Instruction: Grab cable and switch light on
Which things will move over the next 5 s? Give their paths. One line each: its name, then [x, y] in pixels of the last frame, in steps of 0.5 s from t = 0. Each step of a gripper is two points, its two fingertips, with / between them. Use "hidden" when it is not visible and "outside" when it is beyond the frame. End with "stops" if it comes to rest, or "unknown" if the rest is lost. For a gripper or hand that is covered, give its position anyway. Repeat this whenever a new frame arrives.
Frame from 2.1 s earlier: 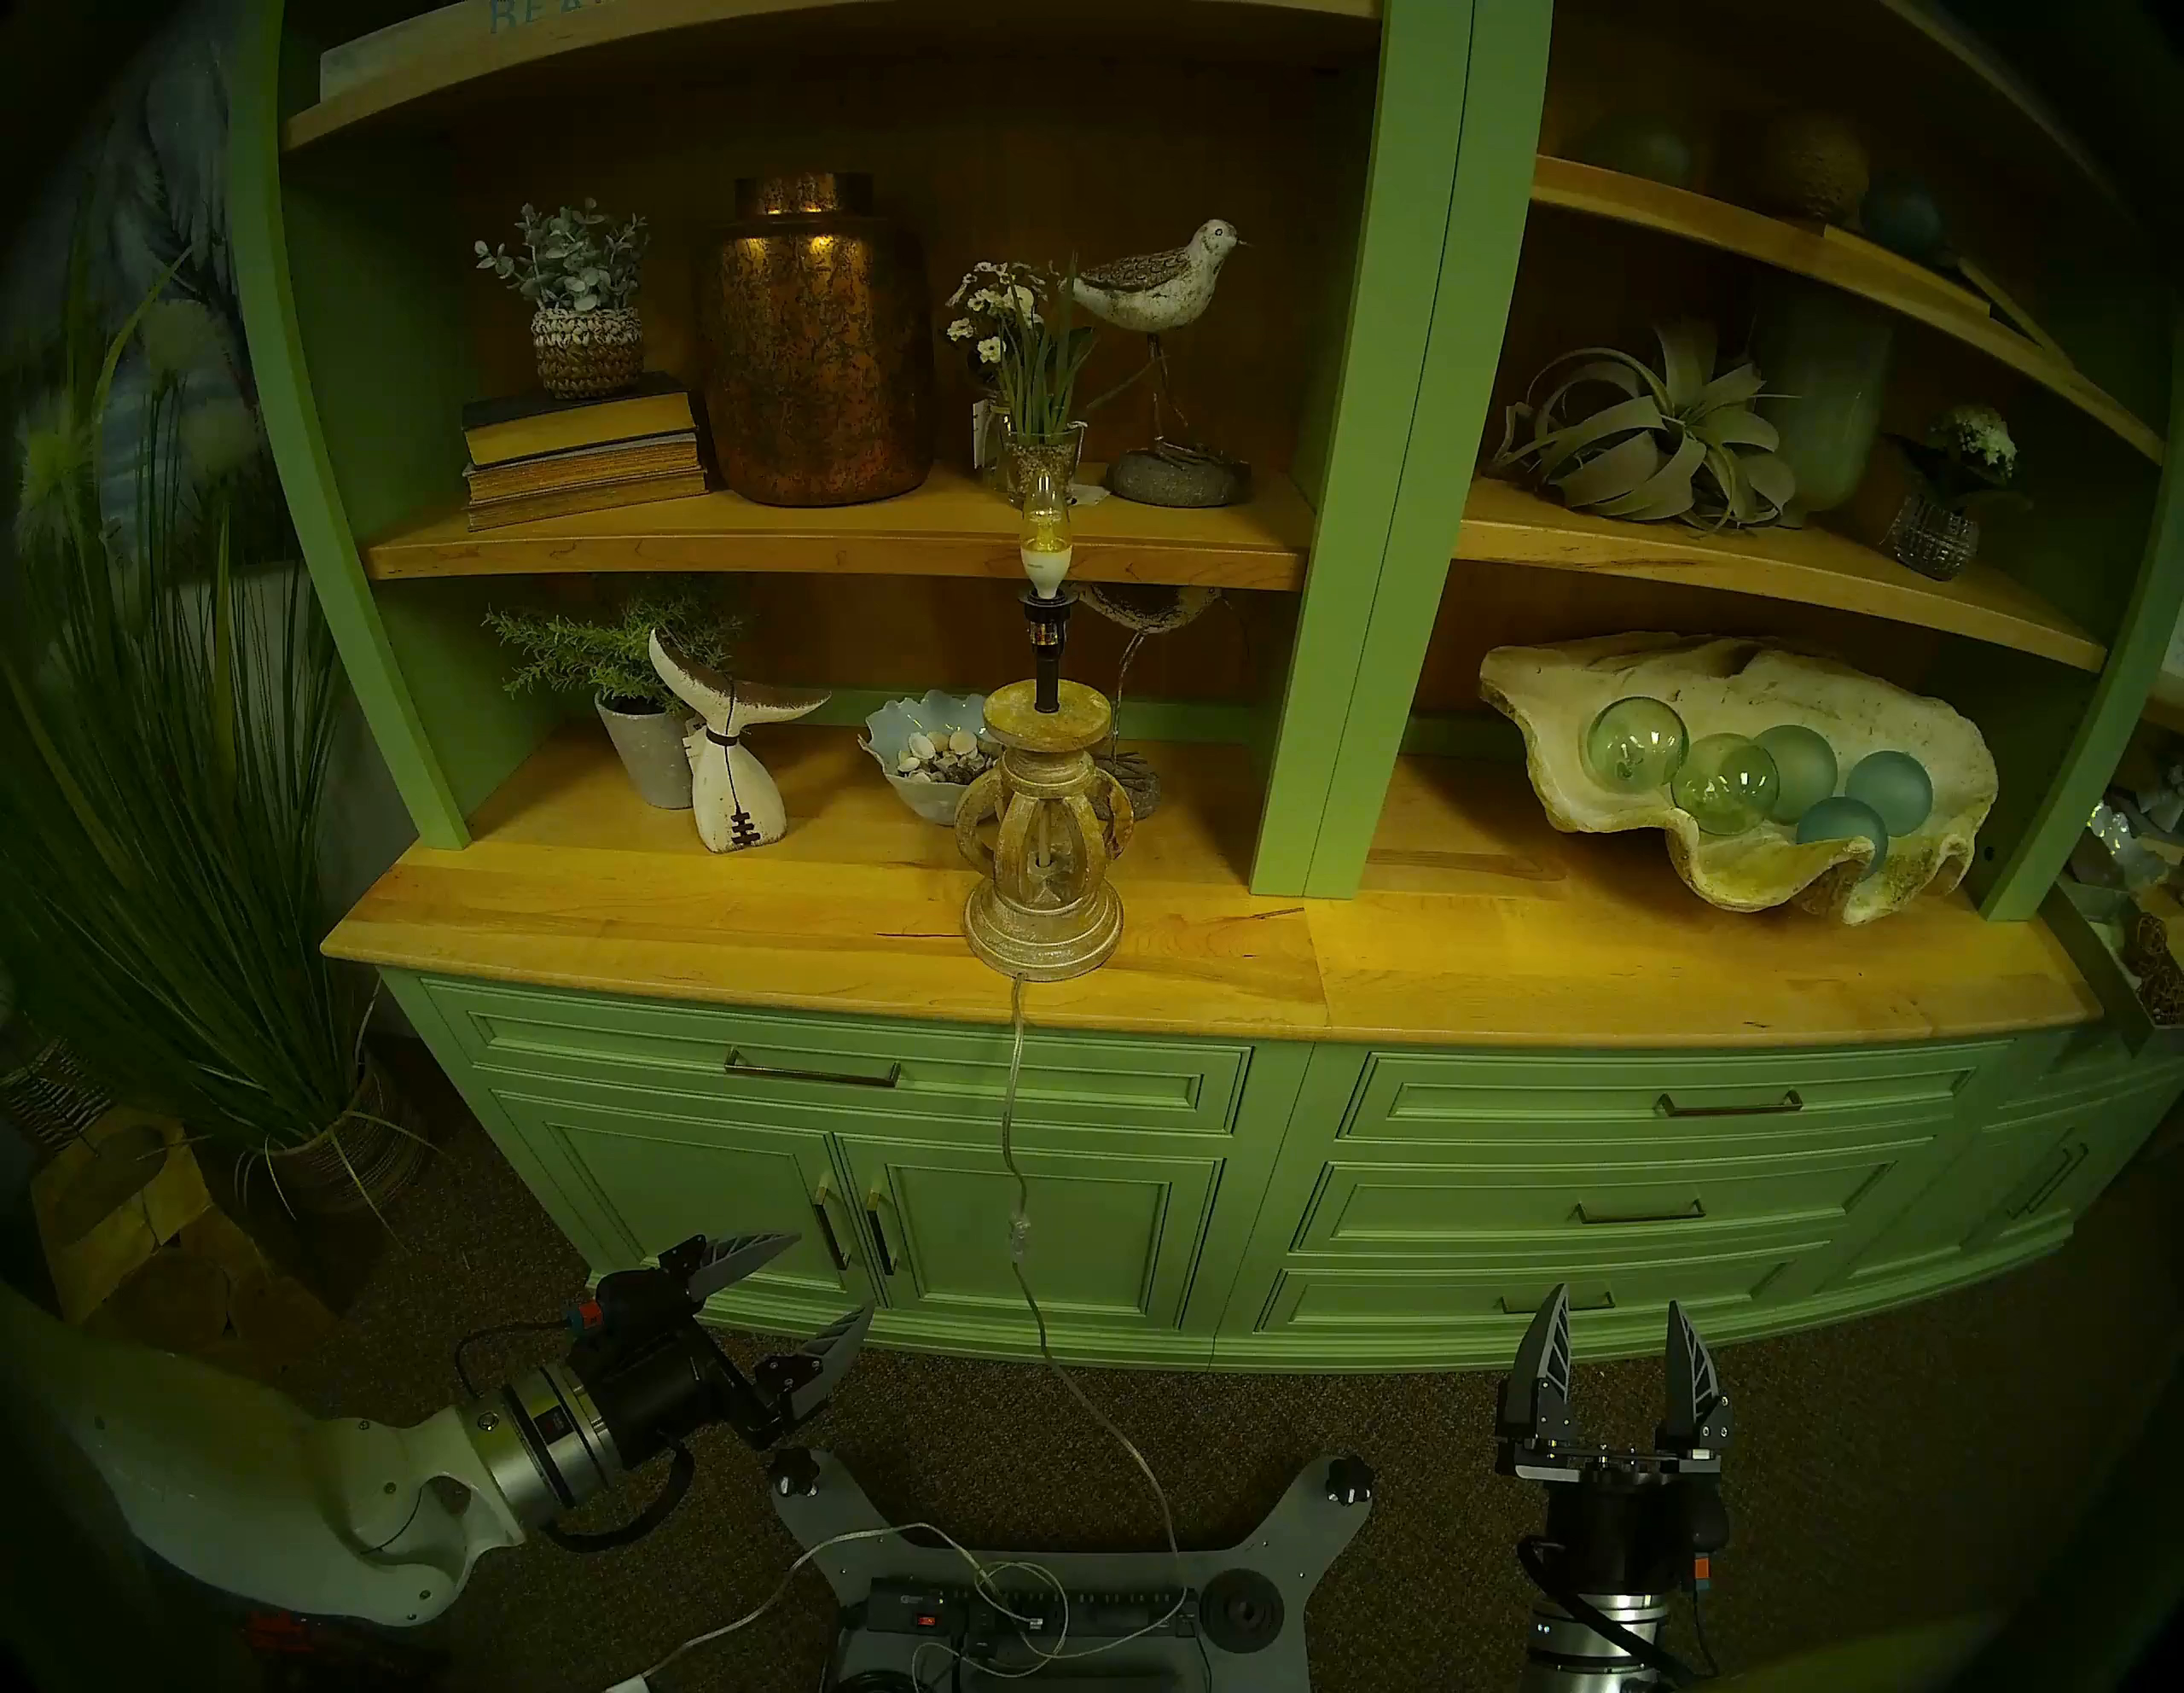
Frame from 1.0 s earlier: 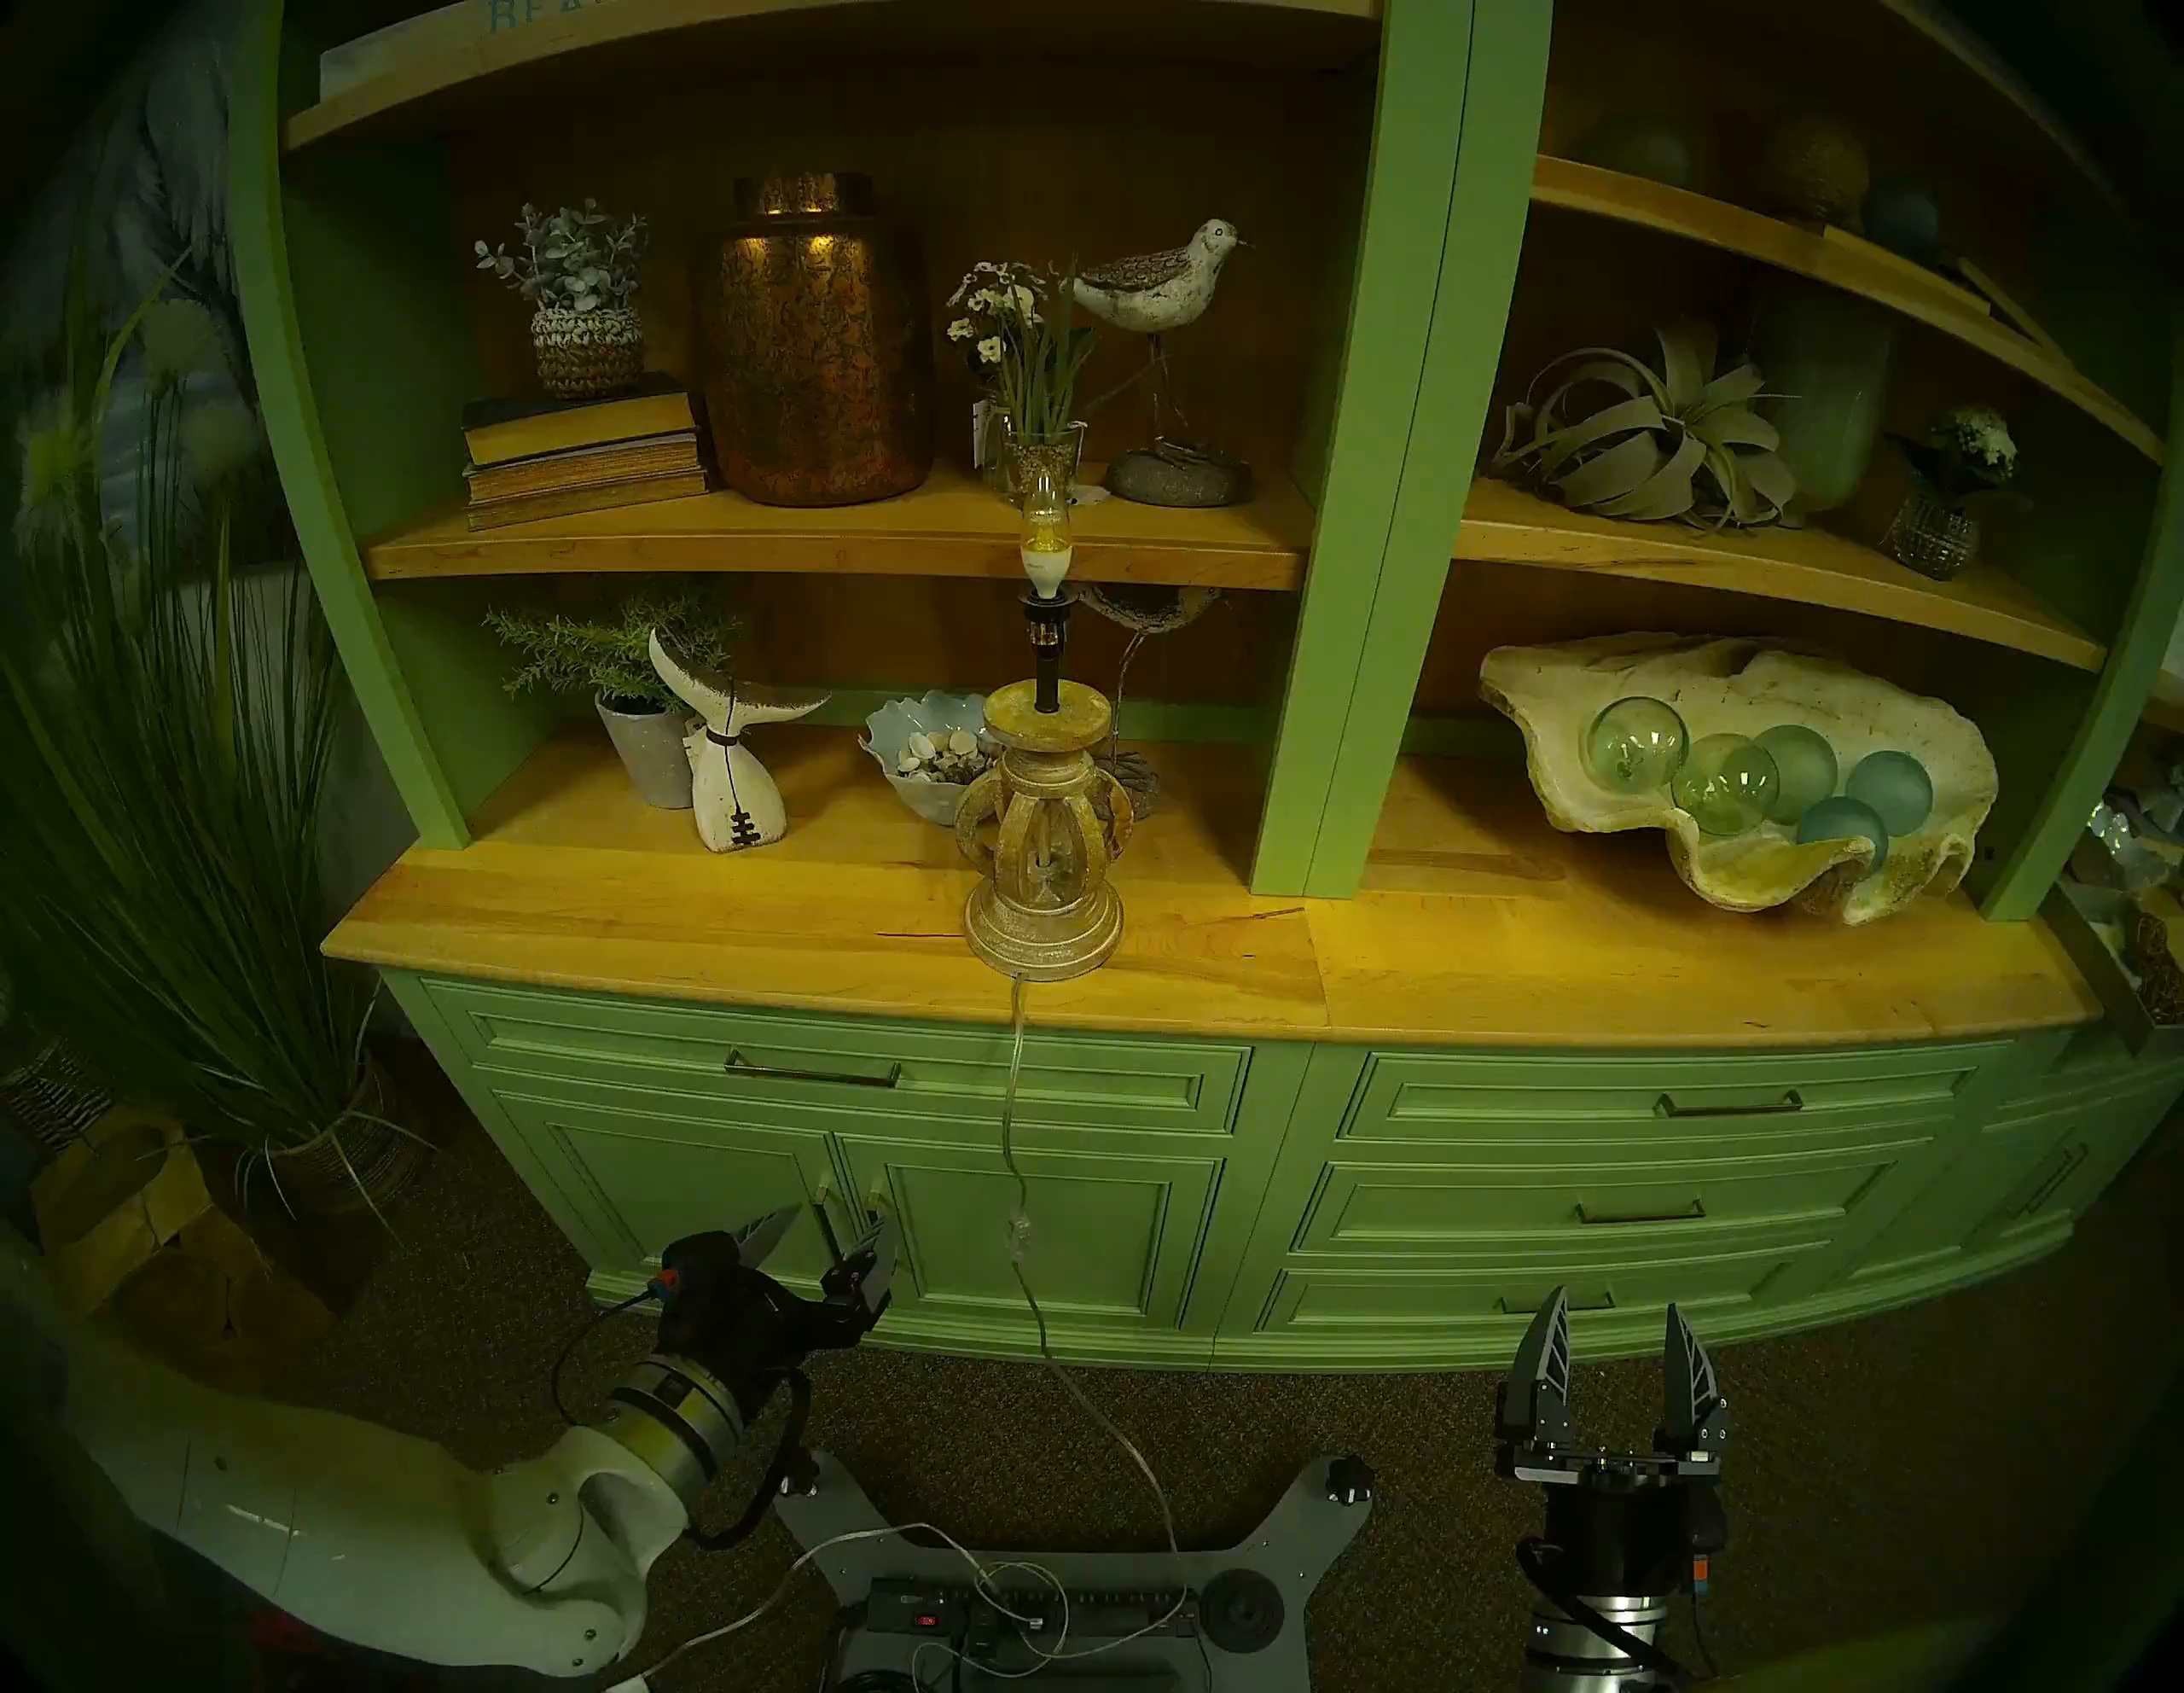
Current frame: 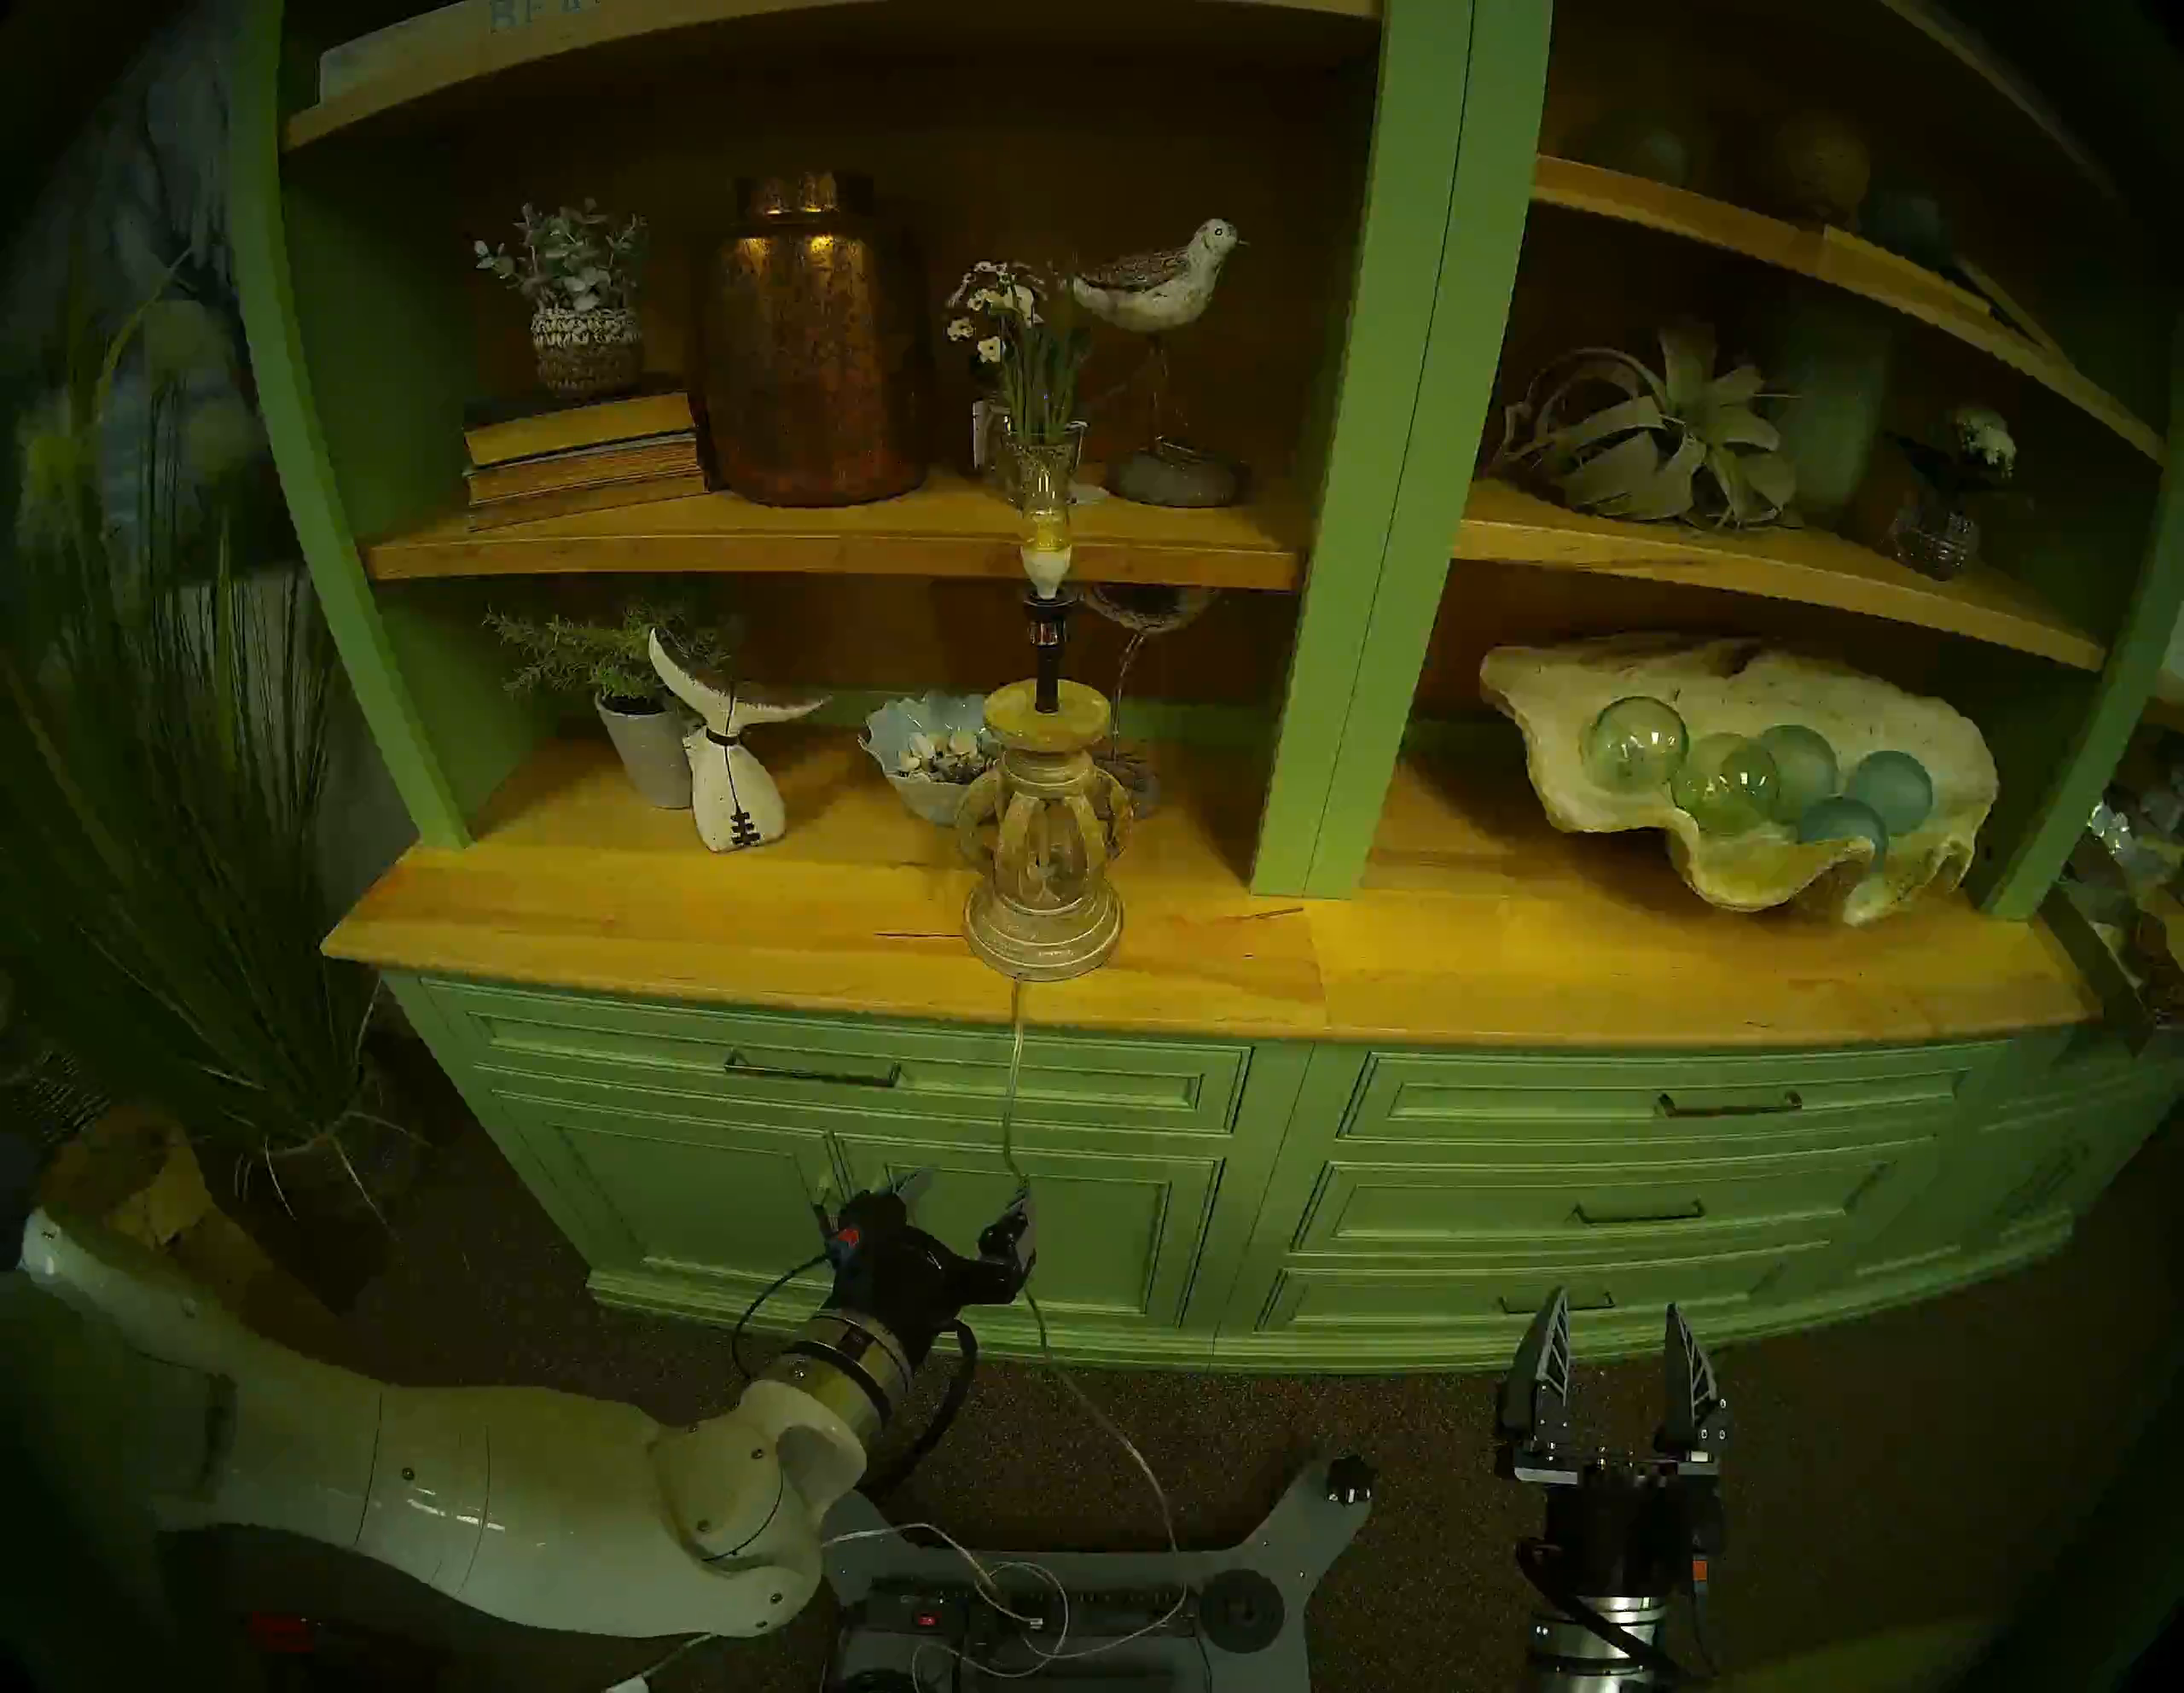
lamp cable with inline switch: [1031, 1297] [1031, 1297] [1031, 1297] [1031, 1297] [1031, 1297] [1020, 1300] [1041, 1283] [1061, 1256] [1049, 1252] [1036, 1247] [1024, 1242]
robot's left gripper: [912, 1202]/[1002, 1214] [943, 1216]/[1031, 1224] [932, 1223]/[1017, 1231] [955, 1225]/[1038, 1235] [970, 1210]/[1051, 1221] [995, 1224]/[998, 1225] [979, 1209]/[982, 1209] [979, 1165]/[982, 1166] [1018, 1136]/[1021, 1138] [950, 1105]/[953, 1106] [944, 1109]/[947, 1111]

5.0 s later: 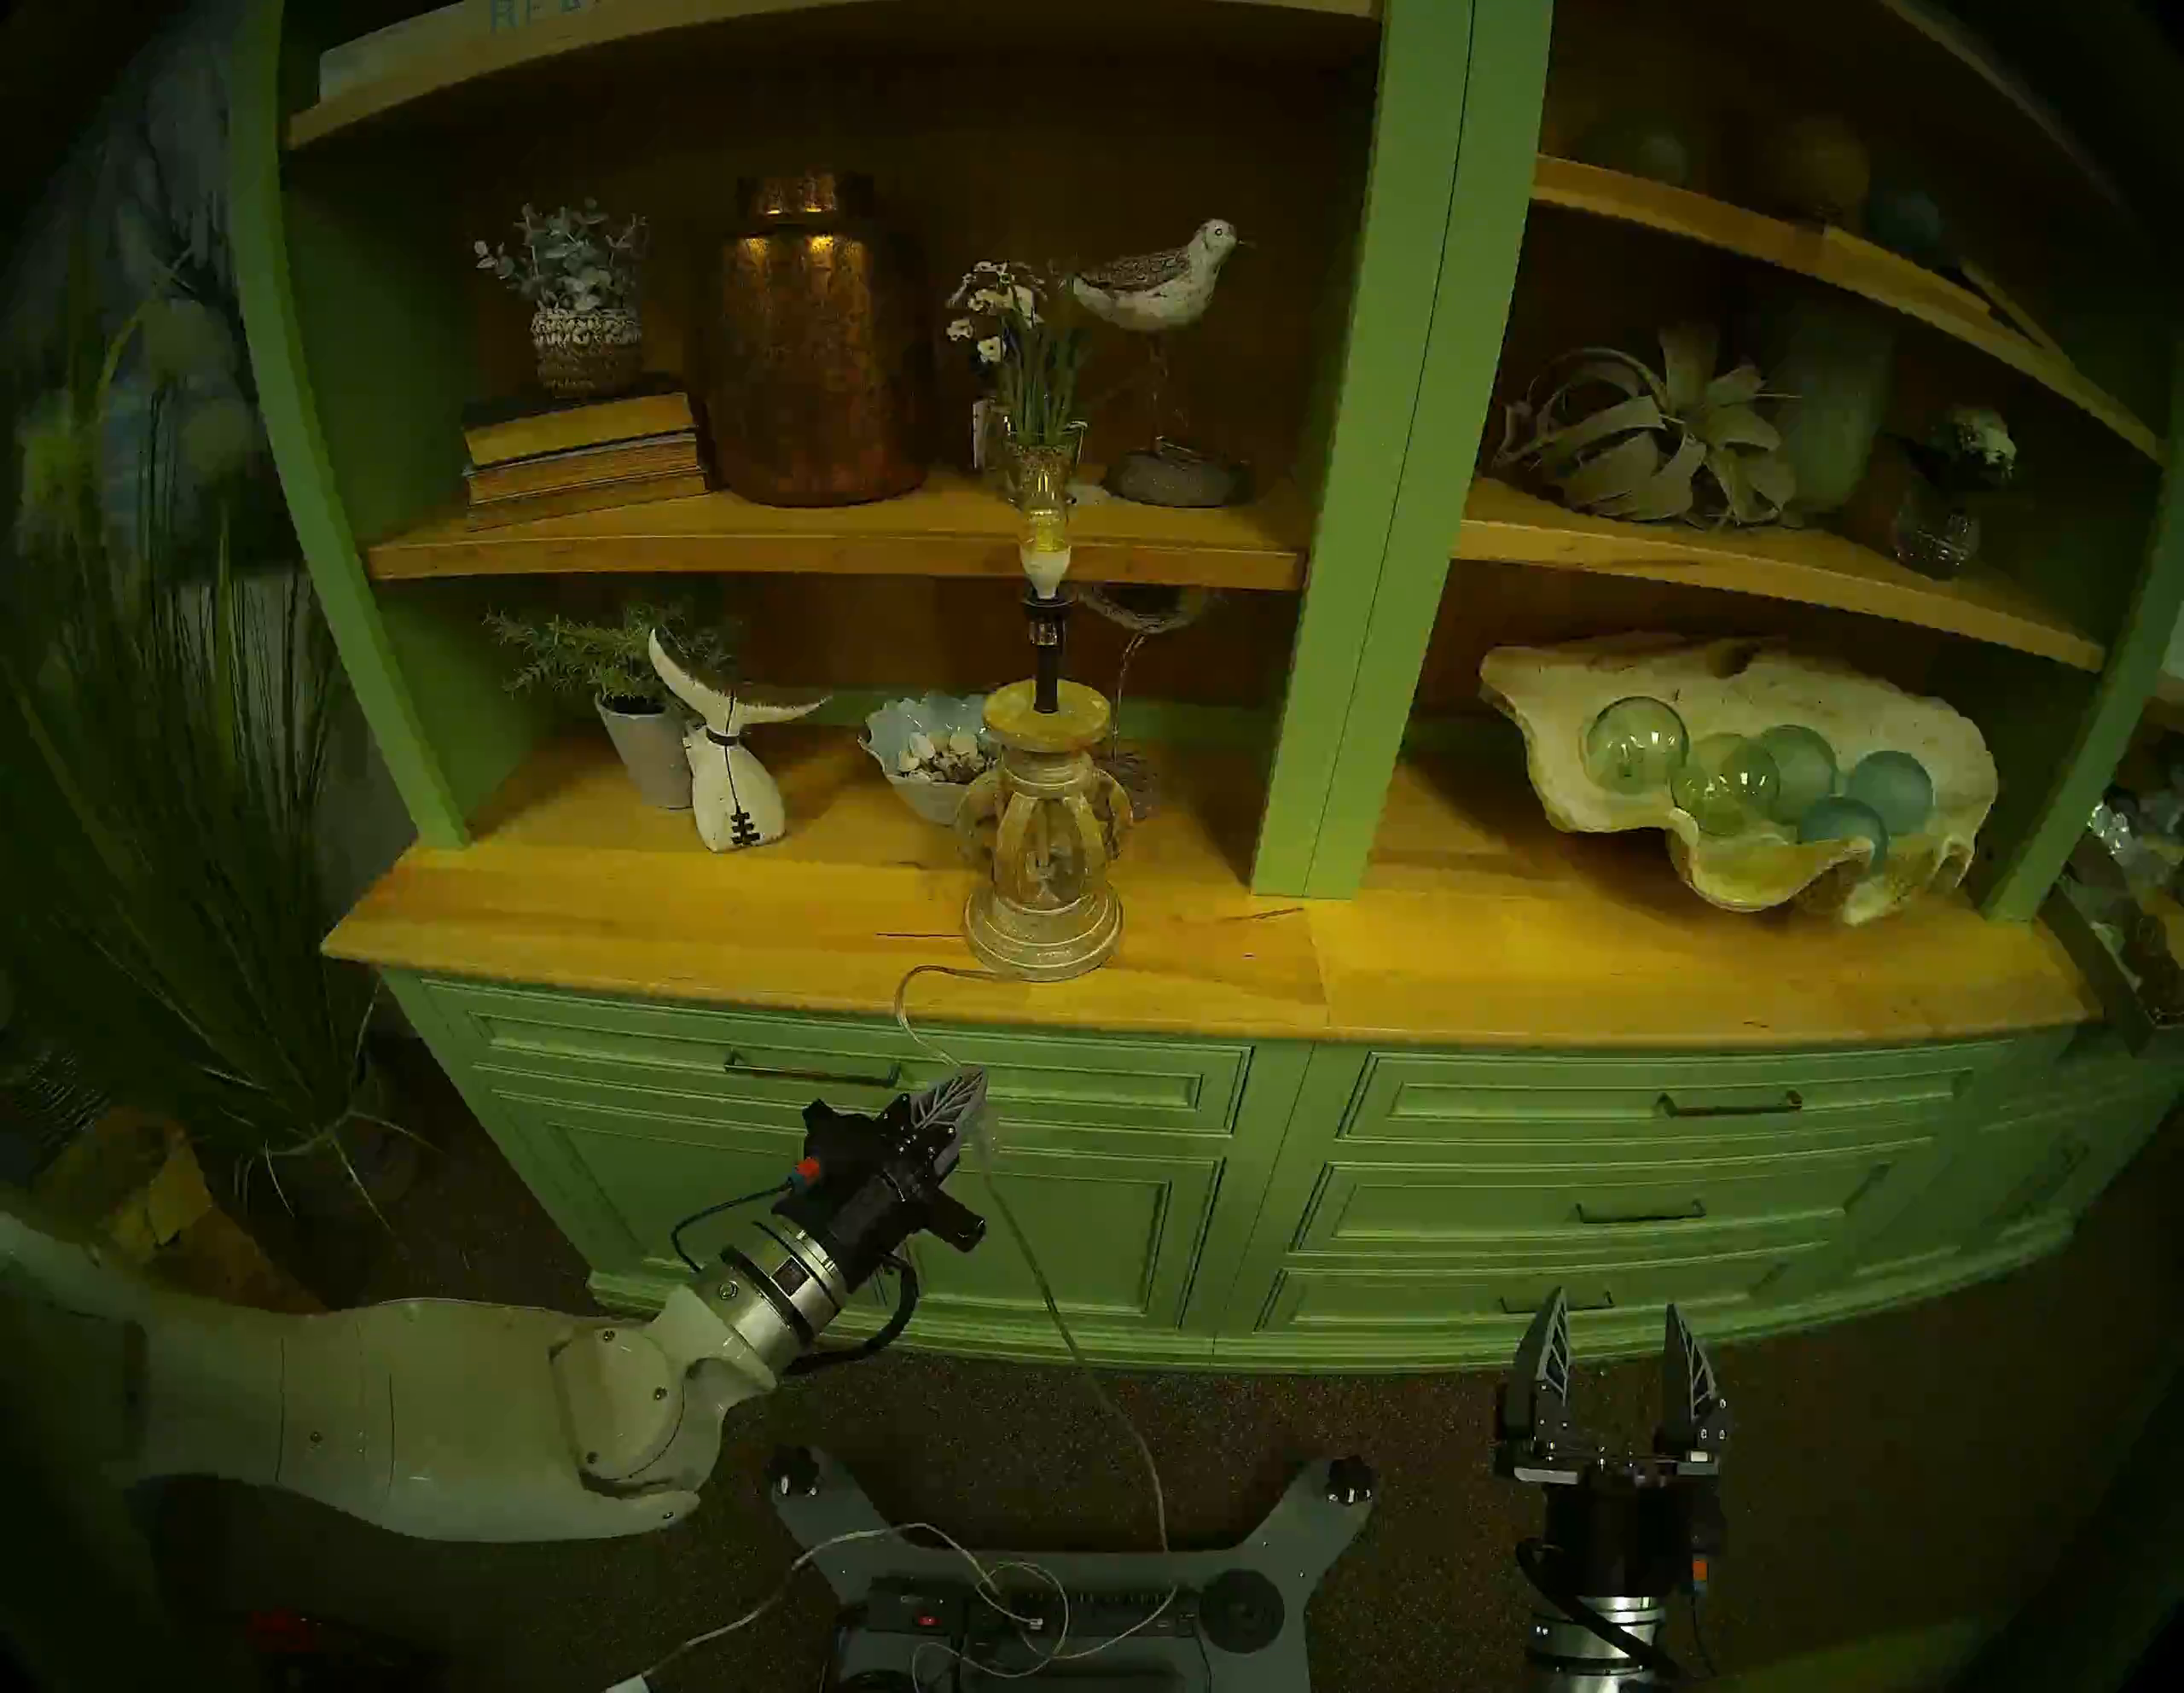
lamp cable with inline switch: [1024, 1242] [1013, 1228] [1041, 1224] [1031, 1241] [1031, 1238] [1031, 1236] [1033, 1239] [1037, 1249] [1053, 1273] [1068, 1297] [1066, 1290]
robot's left gripper: [944, 1109]/[947, 1111] [910, 1048]/[914, 1050] [970, 1083]/[973, 1085] [952, 1082]/[955, 1084] [996, 1081]/[999, 1084] [954, 1088]/[956, 1091] [946, 1093]/[948, 1096] [951, 1112]/[952, 1115] [1011, 1191]/[1011, 1195] [1019, 1208]/[1018, 1211] [993, 1198]/[992, 1201]

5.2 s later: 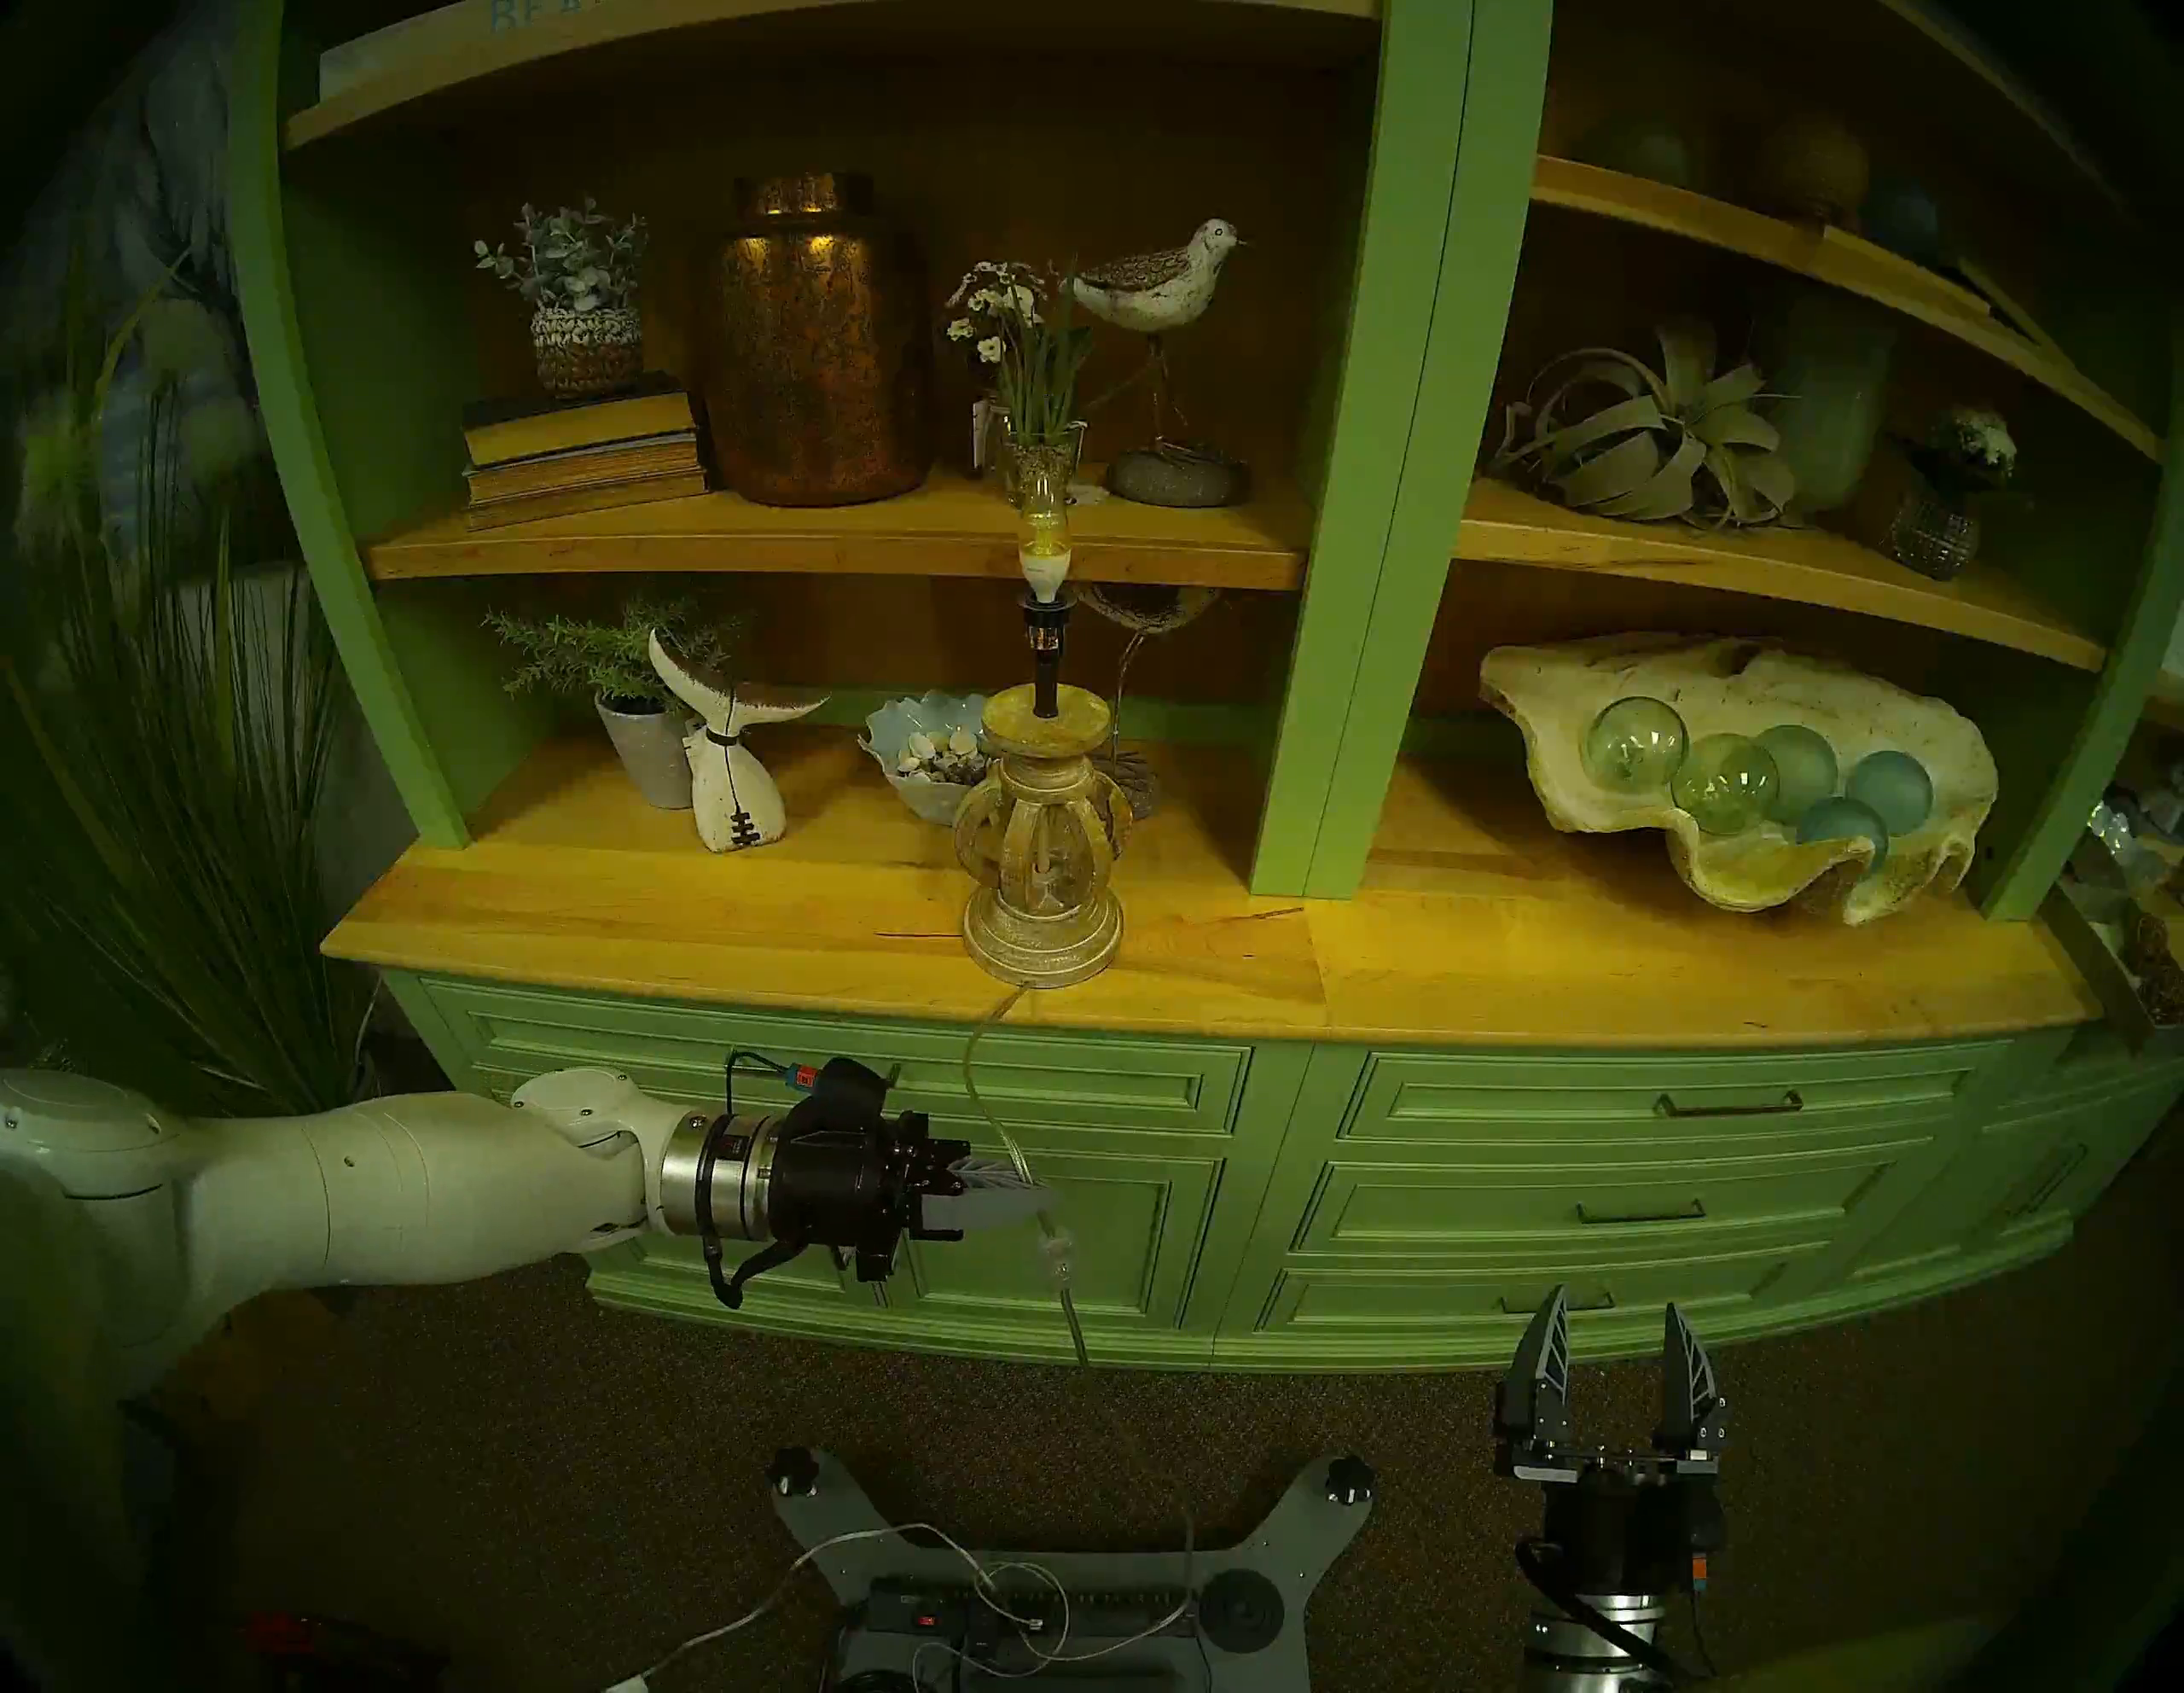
robot's right gripper: [1671, 1377]/[1564, 1363] [1671, 1377]/[1564, 1362] [1671, 1377]/[1564, 1362] [1671, 1377]/[1564, 1362] [1671, 1377]/[1564, 1362] [1556, 1321]/[1444, 1340] [1445, 1319]/[1351, 1394] [1511, 1334]/[1443, 1420] [1398, 1379]/[1350, 1468] [1354, 1328]/[1310, 1429] [1382, 1279]/[1347, 1381]

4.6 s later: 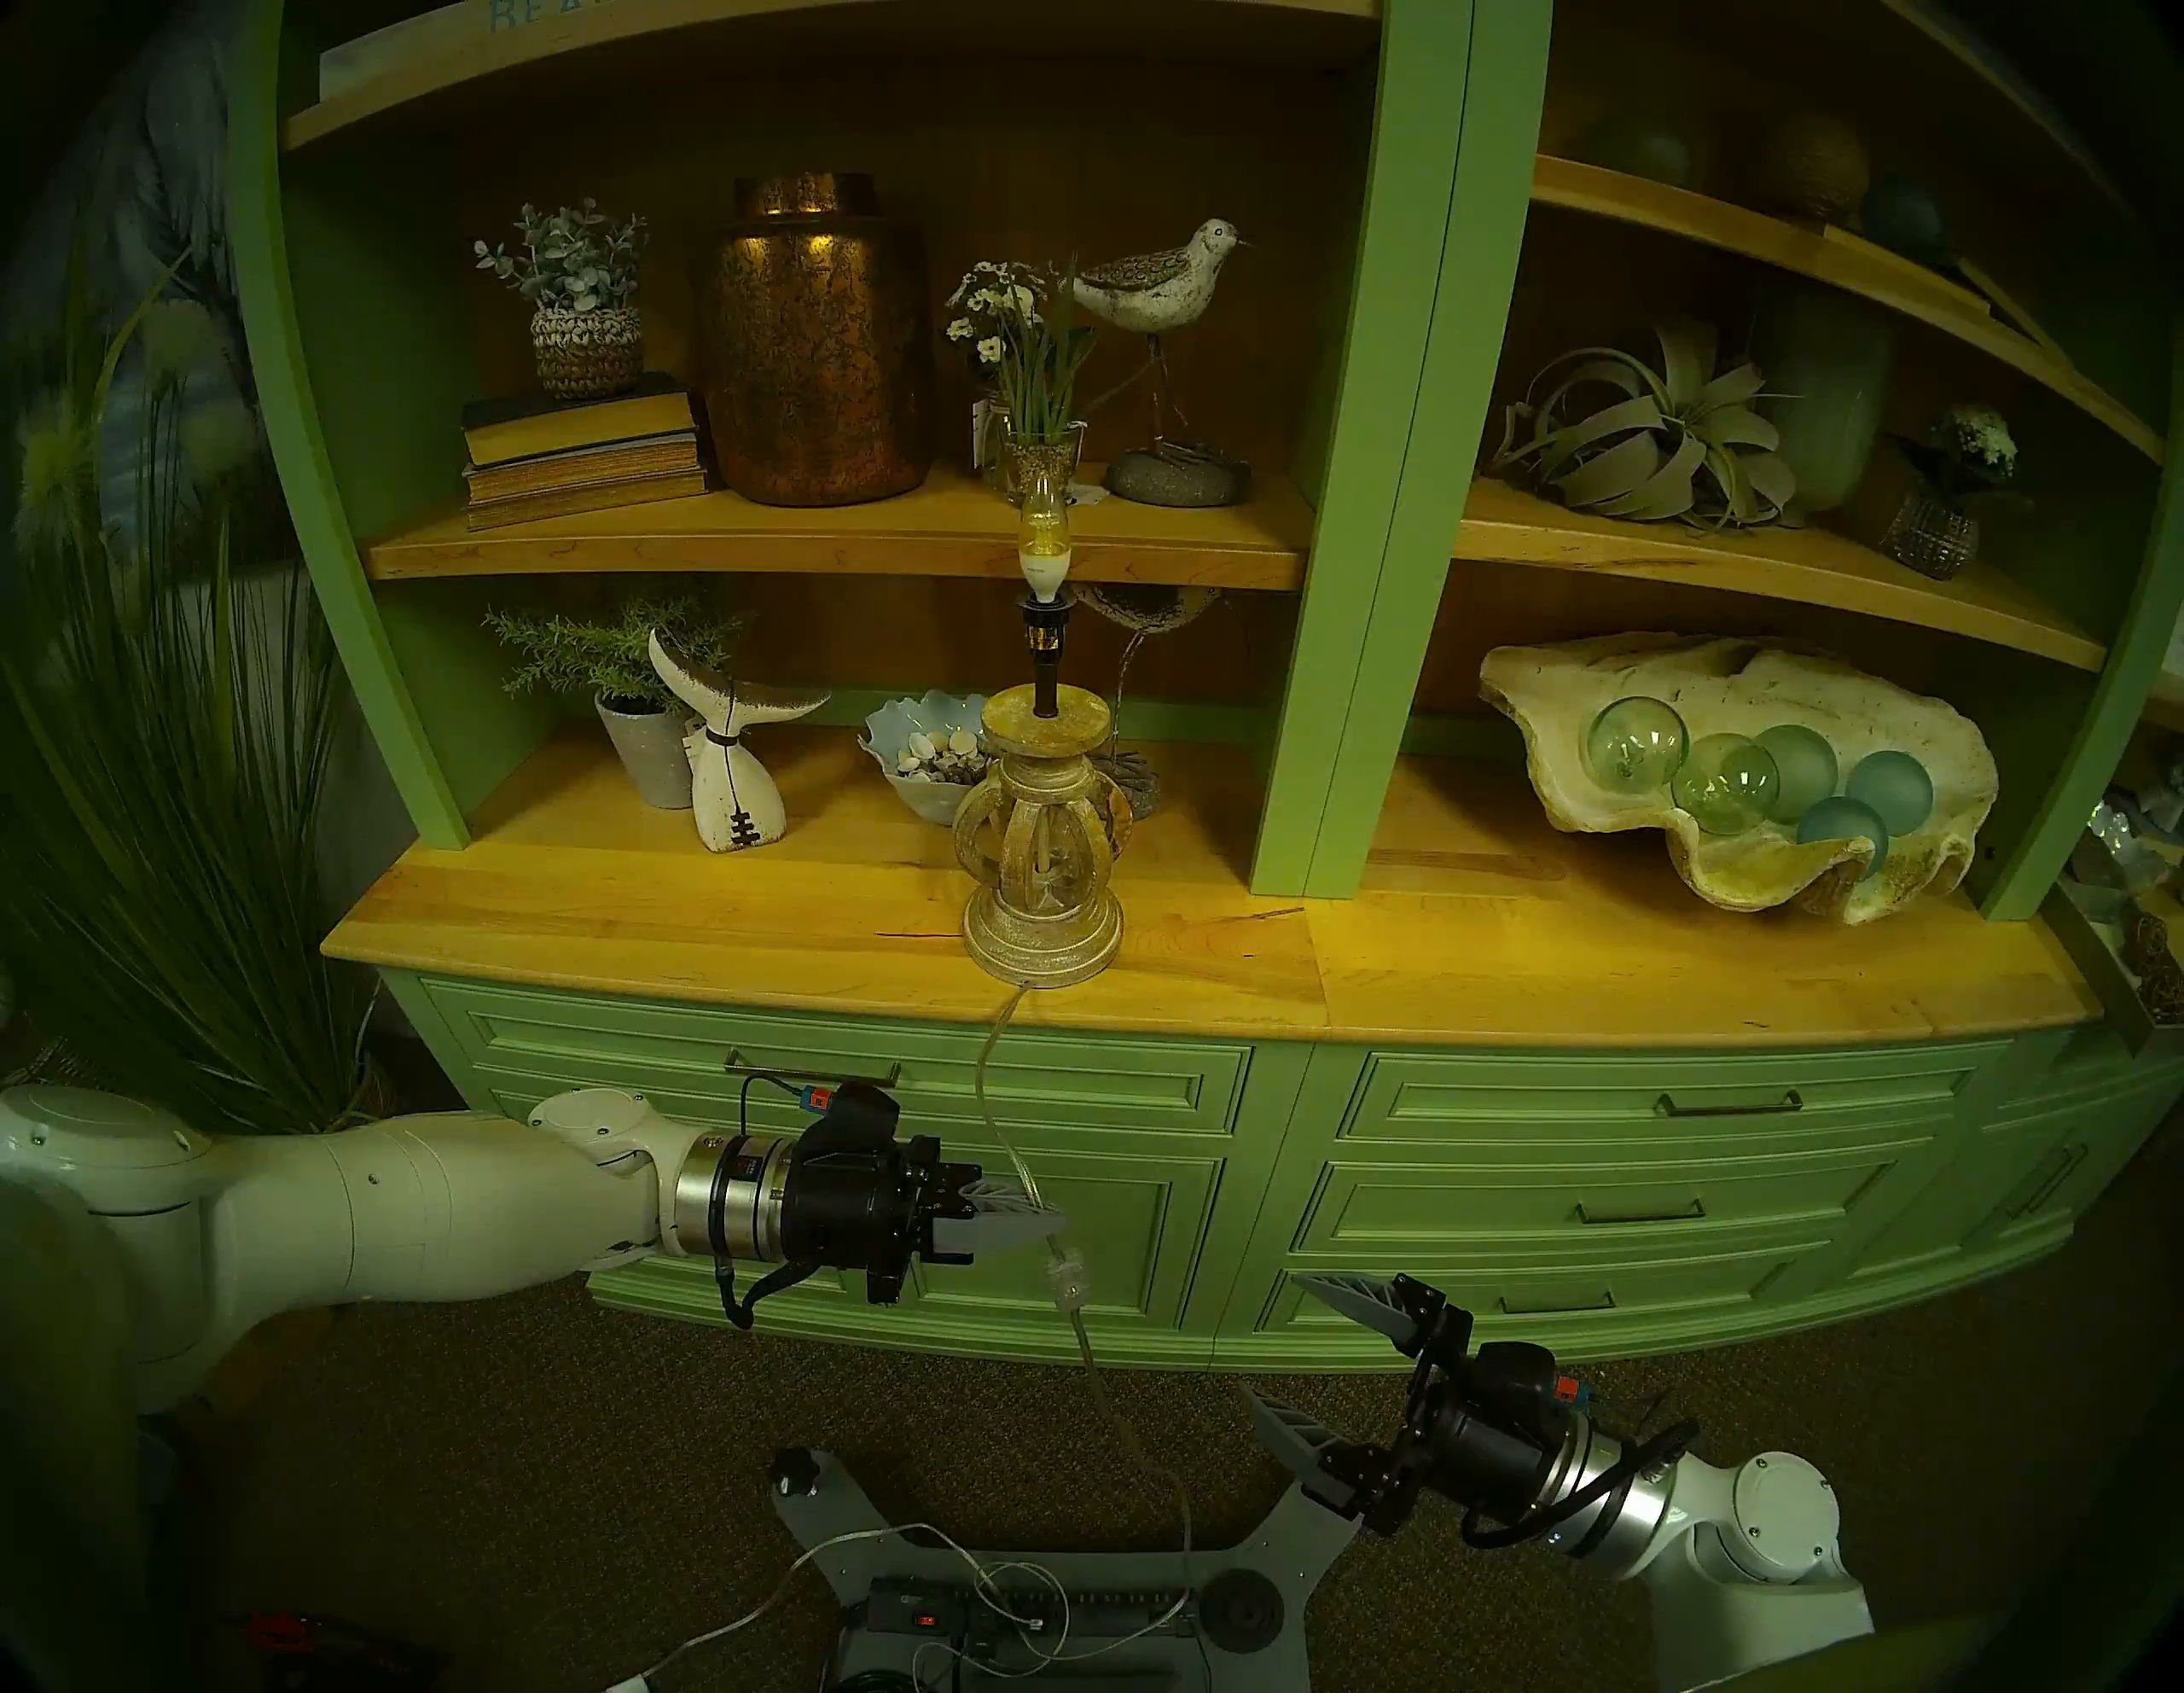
robot's right gripper: [1352, 1321]/[1309, 1423] [1385, 1273]/[1353, 1374] [1387, 1238]/[1357, 1343] [1359, 1244]/[1342, 1361] [1312, 1267]/[1319, 1387] [1219, 1304]/[1235, 1423] [1166, 1241]/[1174, 1350] [1132, 1212]/[1135, 1311] [1115, 1234]/[1120, 1324] [1118, 1243]/[1122, 1293] [1111, 1223]/[1121, 1319]

